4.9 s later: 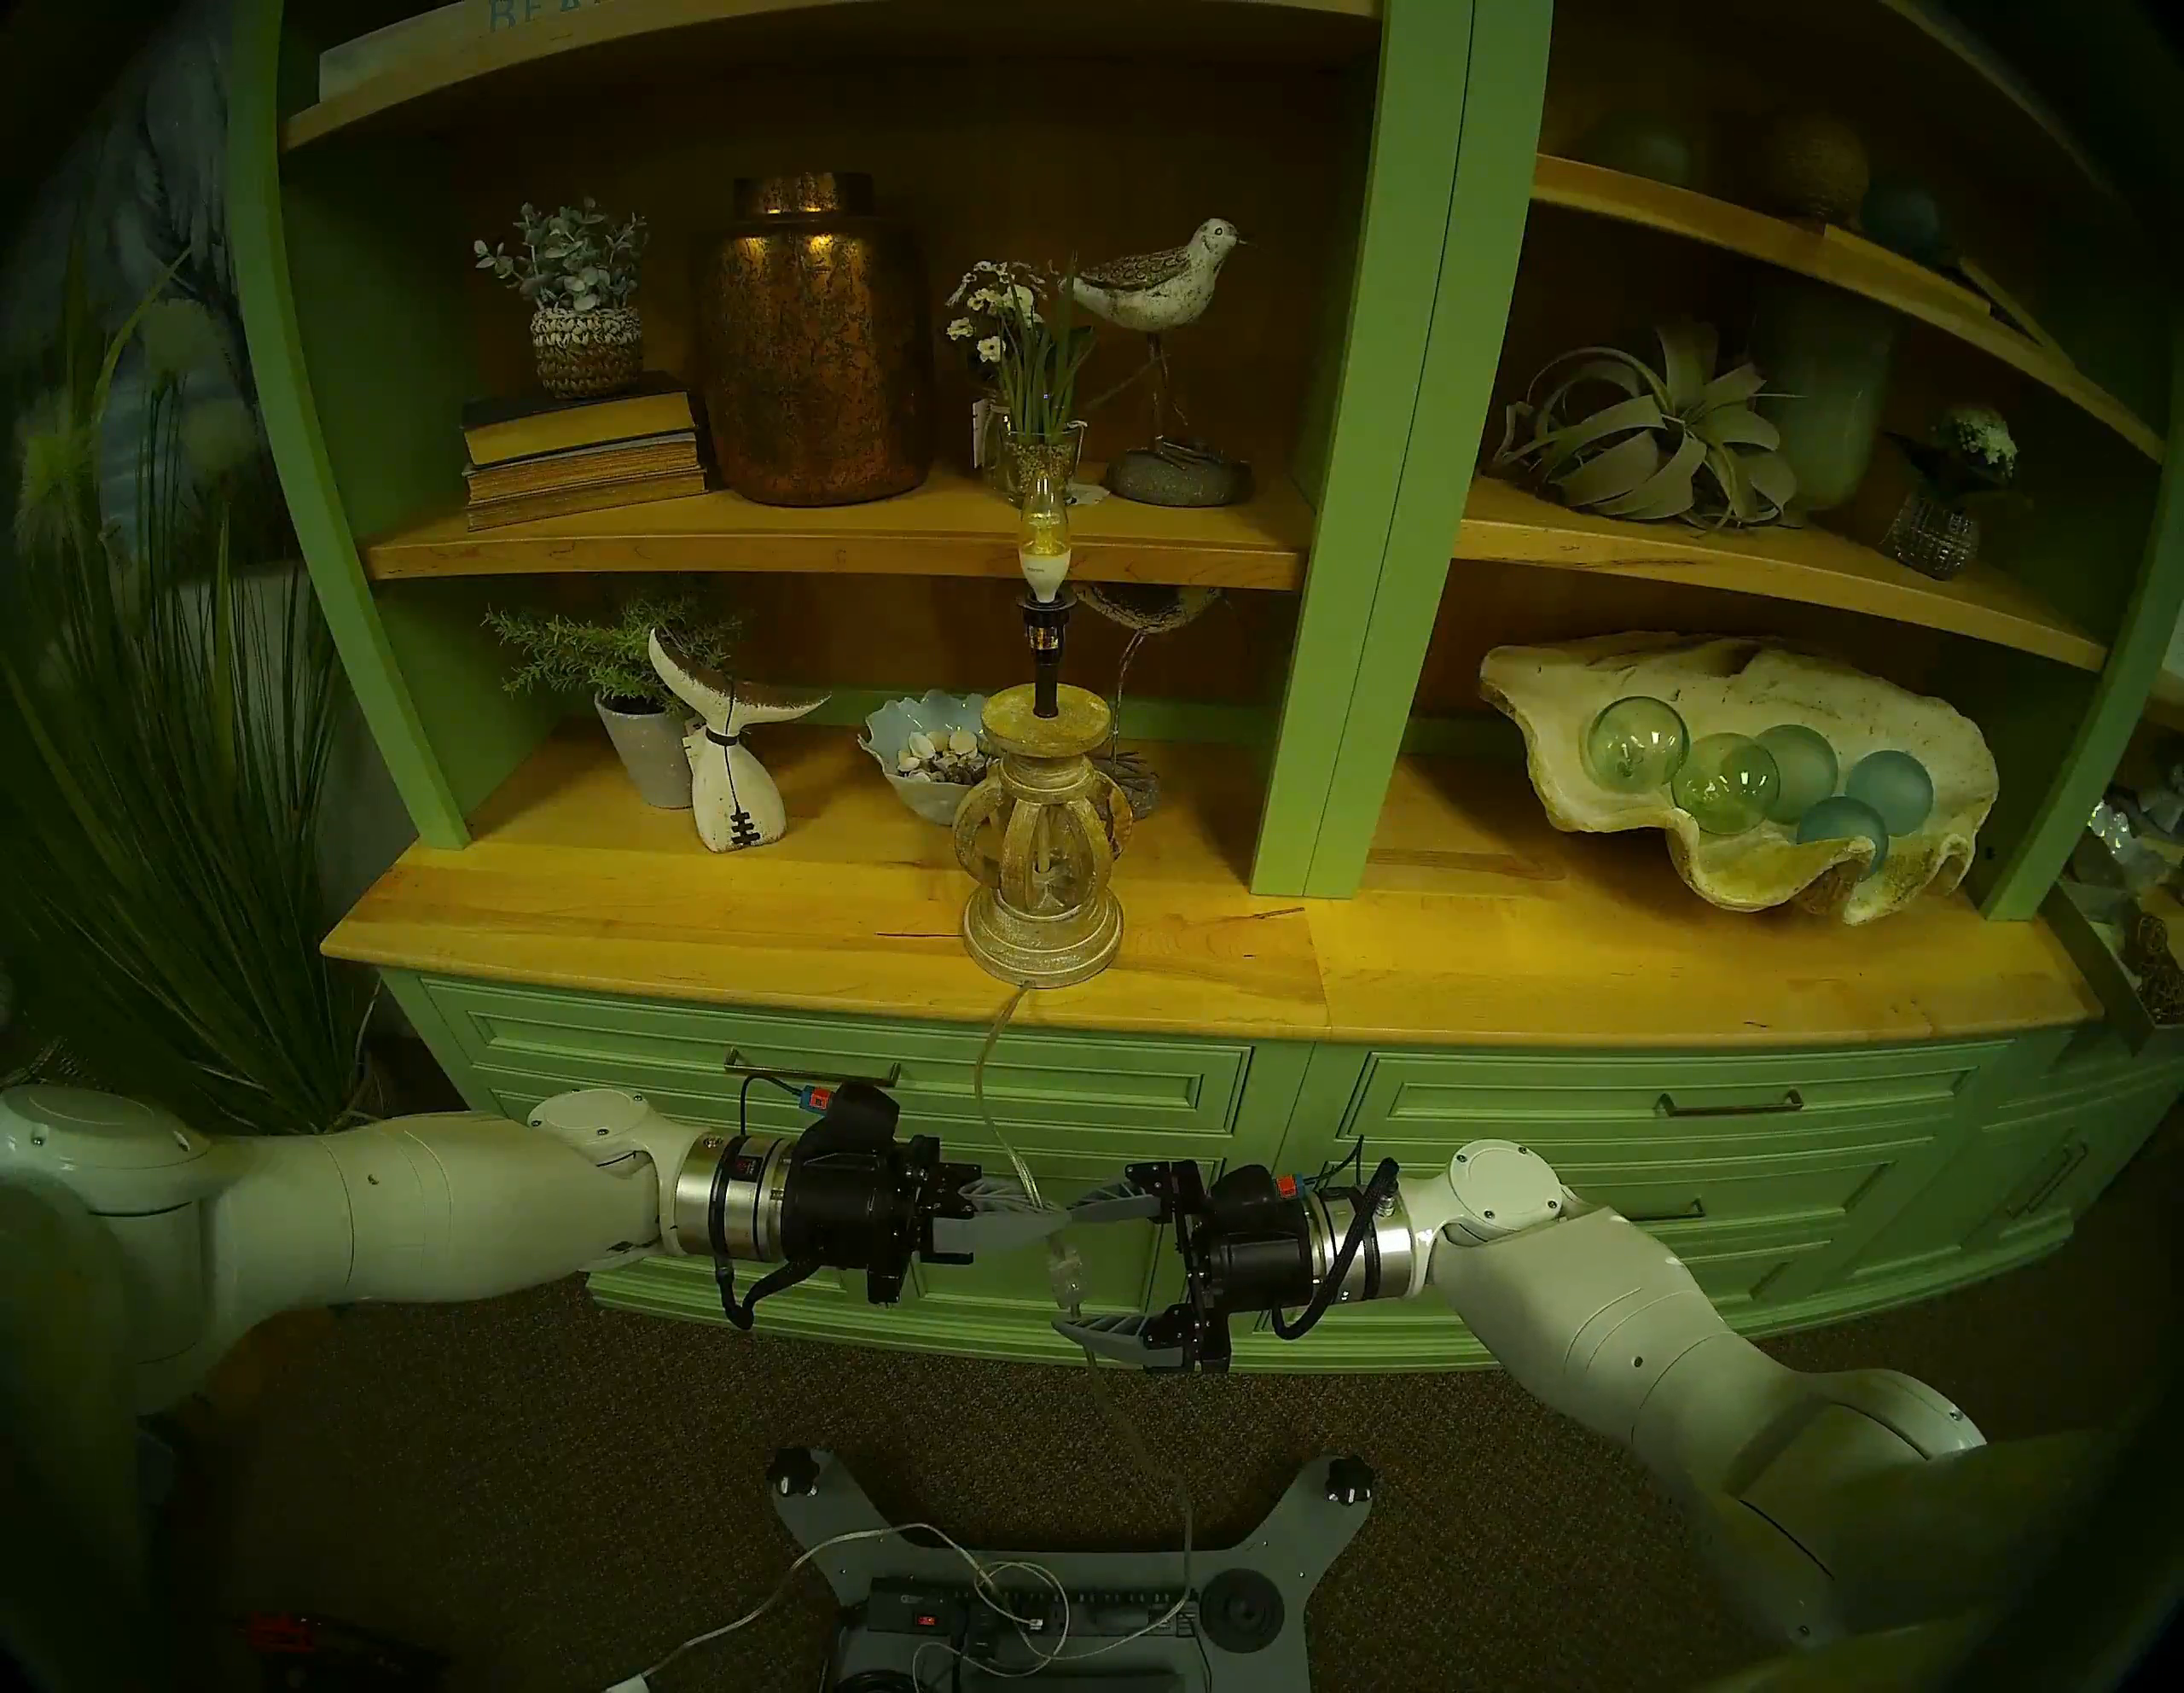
robot's right gripper: [1112, 1226]/[1122, 1318] [1111, 1246]/[1117, 1294] [1114, 1270]/[1115, 1277] [1099, 1246]/[1115, 1344] [1098, 1275]/[1104, 1308] [1093, 1283]/[1094, 1290] [1169, 1230]/[1178, 1331] [1301, 1248]/[1295, 1347] [1390, 1329]/[1378, 1432] [1503, 1354]/[1481, 1454] [1499, 1395]/[1481, 1503]

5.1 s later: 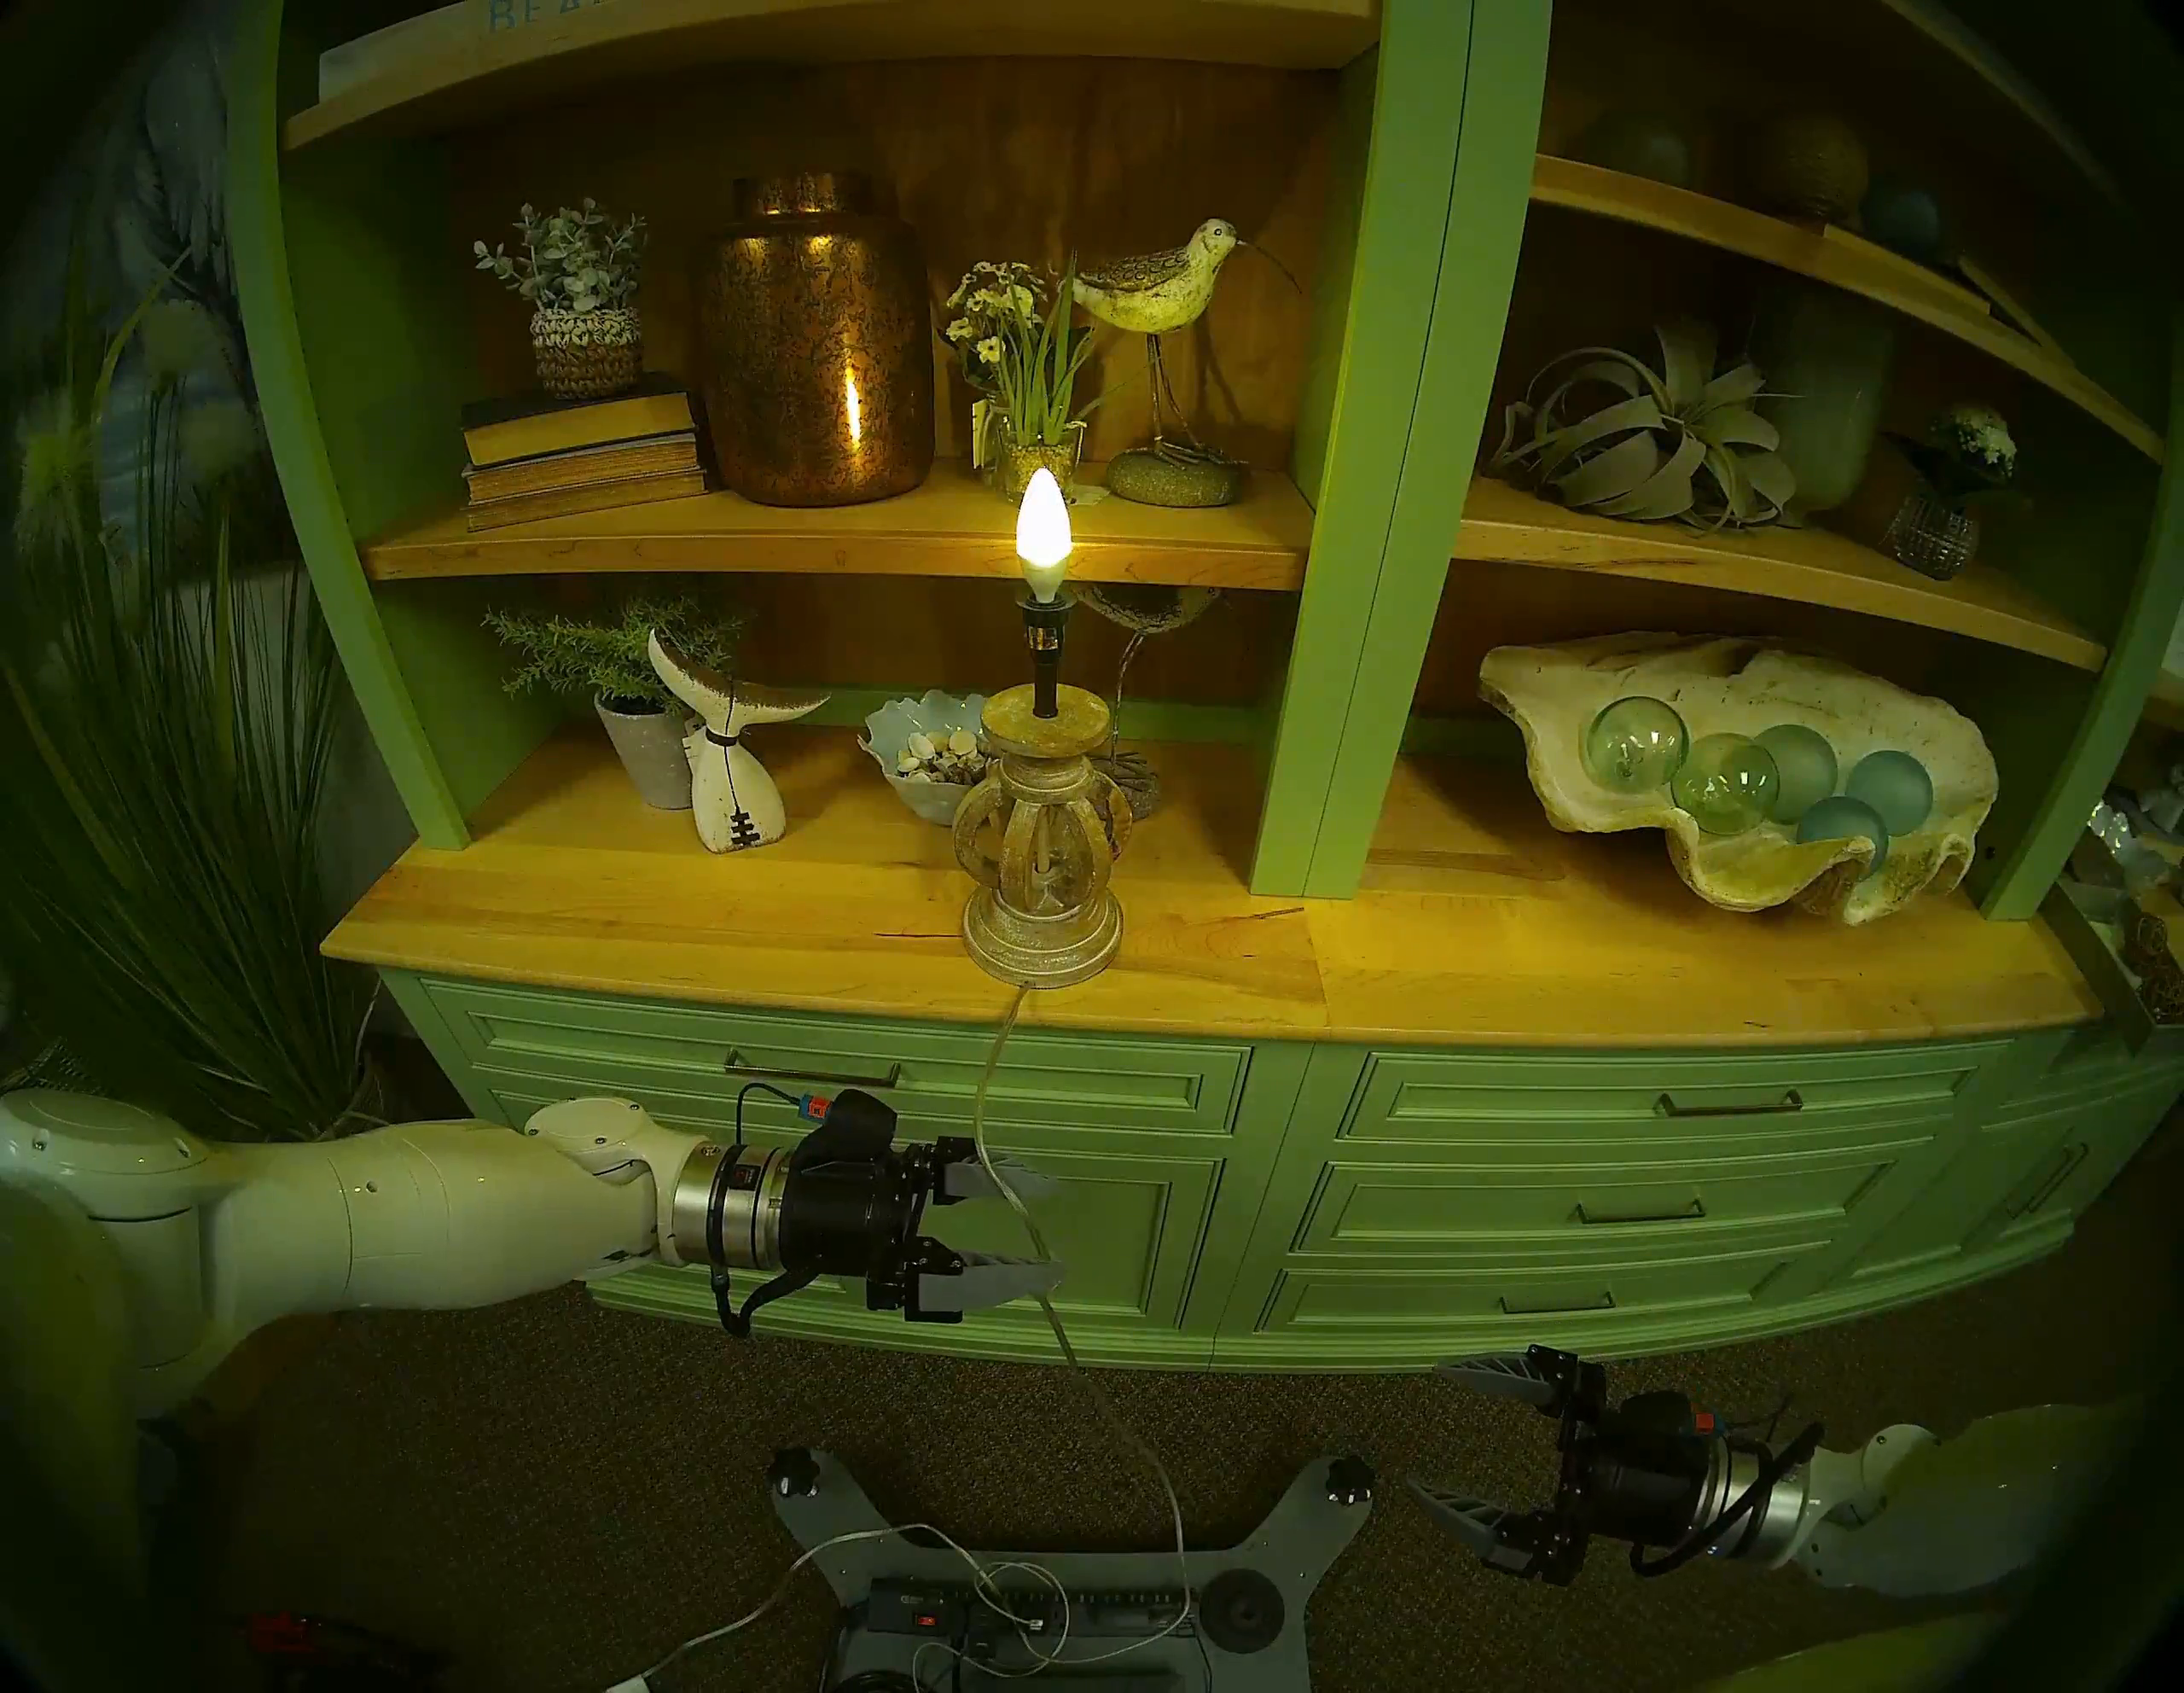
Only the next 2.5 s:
robot's left gripper: [1001, 1190]/[993, 1240] [895, 1233]/[907, 1288] [836, 1168]/[866, 1214] [854, 1264]/[882, 1319] [774, 1268]/[813, 1323] [788, 1257]/[831, 1320]

